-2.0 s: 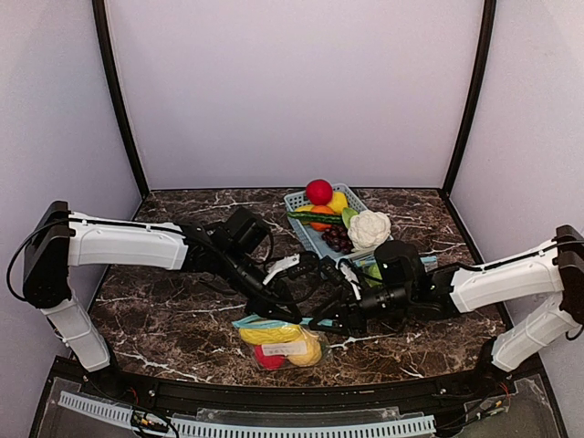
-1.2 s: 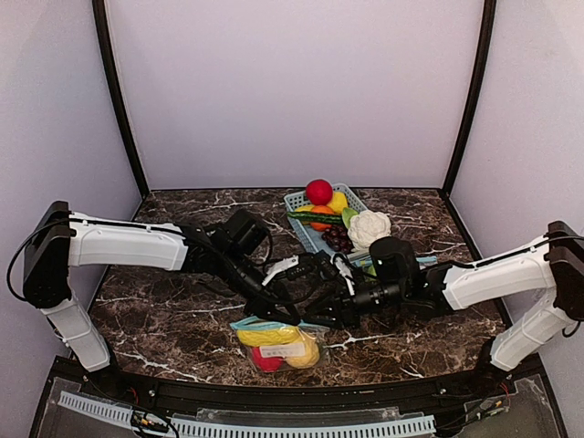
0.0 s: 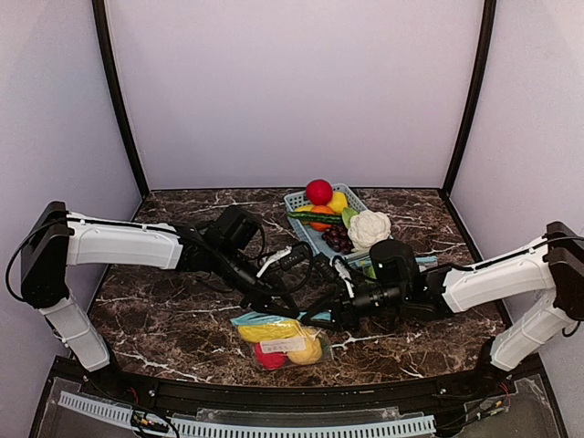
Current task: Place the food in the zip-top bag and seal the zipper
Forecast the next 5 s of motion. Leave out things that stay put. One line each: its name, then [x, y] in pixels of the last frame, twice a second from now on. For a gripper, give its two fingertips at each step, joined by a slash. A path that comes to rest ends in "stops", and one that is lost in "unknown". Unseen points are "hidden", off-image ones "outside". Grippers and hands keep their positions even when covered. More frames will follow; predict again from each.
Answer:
clear zip-top bag with blue zipper: [285, 339] [288, 330] [292, 328] [296, 328] [298, 326] [299, 325] [299, 325] [298, 329] [299, 339] [299, 350] [299, 350]
yellow corn cob: [270, 331] [274, 320] [278, 319] [282, 319] [285, 319] [286, 319] [285, 318] [285, 321] [286, 330] [286, 340] [285, 340]
round red fruit: [270, 354] [275, 343] [278, 341] [282, 340] [286, 337] [286, 336] [284, 336] [282, 339] [281, 349] [279, 359] [278, 359]
yellow-tan potato: [305, 349] [309, 339] [314, 335] [318, 333] [321, 330] [321, 329] [320, 329] [319, 334] [318, 347] [317, 360] [316, 360]
robot's left gripper: [297, 314]/[297, 315] [300, 303]/[300, 305] [302, 300]/[301, 302] [296, 302]/[296, 303] [293, 302]/[293, 304] [290, 302]/[290, 304] [287, 303]/[287, 304] [284, 301]/[284, 303] [286, 322]/[285, 324] [293, 325]/[293, 326] [293, 326]/[293, 327]
robot's right gripper: [303, 321]/[304, 316] [309, 310]/[309, 309] [317, 305]/[317, 305] [322, 306]/[322, 306] [325, 305]/[326, 305] [327, 303]/[327, 303] [328, 303]/[328, 303] [328, 303]/[328, 303] [316, 314]/[319, 305] [300, 326]/[302, 316] [296, 324]/[297, 316]

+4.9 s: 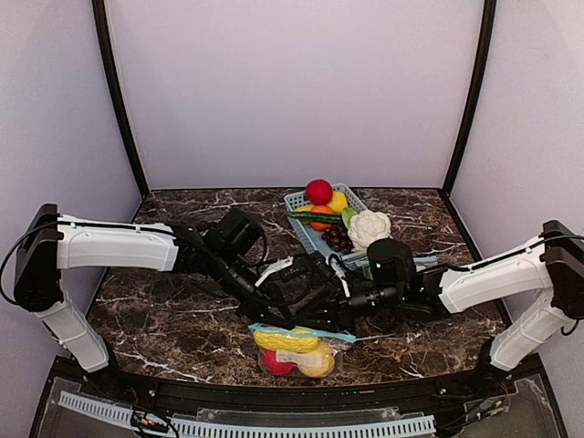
clear zip-top bag with blue zipper: [299, 351] [298, 346] [298, 343] [298, 343] [297, 345] [296, 342] [296, 337] [296, 335] [293, 342] [292, 352] [293, 357]
yellow corn cob: [286, 341] [285, 336] [285, 334] [286, 334] [287, 333] [286, 329] [286, 323] [286, 321] [283, 328] [281, 338] [283, 343]
round red fruit: [278, 360] [278, 354] [278, 350] [280, 350] [280, 351] [278, 349] [277, 344] [277, 342] [274, 350] [271, 360] [270, 362]
yellow-tan potato: [316, 361] [316, 356] [317, 353] [318, 354] [316, 356] [315, 355] [314, 351] [314, 349] [312, 356] [309, 366] [307, 371]
robot's left gripper: [293, 326]/[293, 327] [292, 322]/[292, 324] [293, 318]/[292, 320] [295, 318]/[295, 319] [295, 317]/[295, 318] [294, 312]/[294, 313] [288, 308]/[288, 309] [286, 303]/[286, 305] [285, 304]/[284, 305] [287, 326]/[287, 327] [288, 329]/[288, 330]
robot's right gripper: [296, 323]/[298, 316] [303, 332]/[306, 321] [306, 335]/[309, 321] [295, 342]/[298, 324] [292, 334]/[292, 330] [294, 332]/[295, 325] [293, 328]/[295, 321] [294, 324]/[296, 317] [291, 325]/[294, 315] [300, 338]/[303, 322] [292, 331]/[295, 322]

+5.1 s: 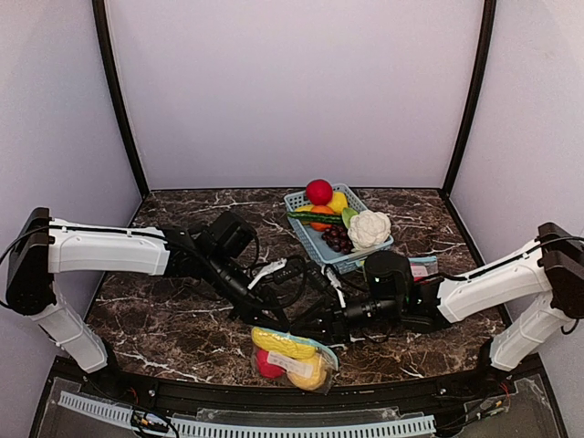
clear zip-top bag with blue zipper: [293, 359] [292, 354] [292, 350] [292, 354] [292, 359] [297, 354] [304, 343] [311, 329] stops
yellow corn cob: [284, 344] [283, 339] [283, 335] [282, 339] [281, 342] [288, 338] [298, 326] [308, 315] stops
round red fruit: [270, 363] [269, 358] [269, 353] [268, 357] [268, 362] [274, 359] [282, 348] [291, 331] stops
yellow-tan potato: [307, 372] [305, 367] [304, 362] [304, 368] [304, 375] [309, 371] [315, 359] [320, 342] stops
robot's left gripper: [288, 328]/[288, 329] [287, 327]/[287, 328] [285, 320]/[285, 321] [284, 315]/[284, 317] [286, 326]/[286, 327] [293, 325]/[292, 327] [278, 312]/[276, 331] [266, 316]/[275, 333] [258, 301]/[275, 308] [190, 255]/[215, 251] [134, 233]/[162, 226]
robot's right gripper: [291, 331]/[292, 326] [292, 328]/[292, 327] [295, 321]/[295, 321] [294, 317]/[294, 317] [297, 346]/[303, 325] [291, 349]/[296, 334] [297, 339]/[299, 332] [298, 342]/[305, 330] [320, 312]/[343, 298] [376, 264]/[406, 262] [428, 234]/[457, 240]

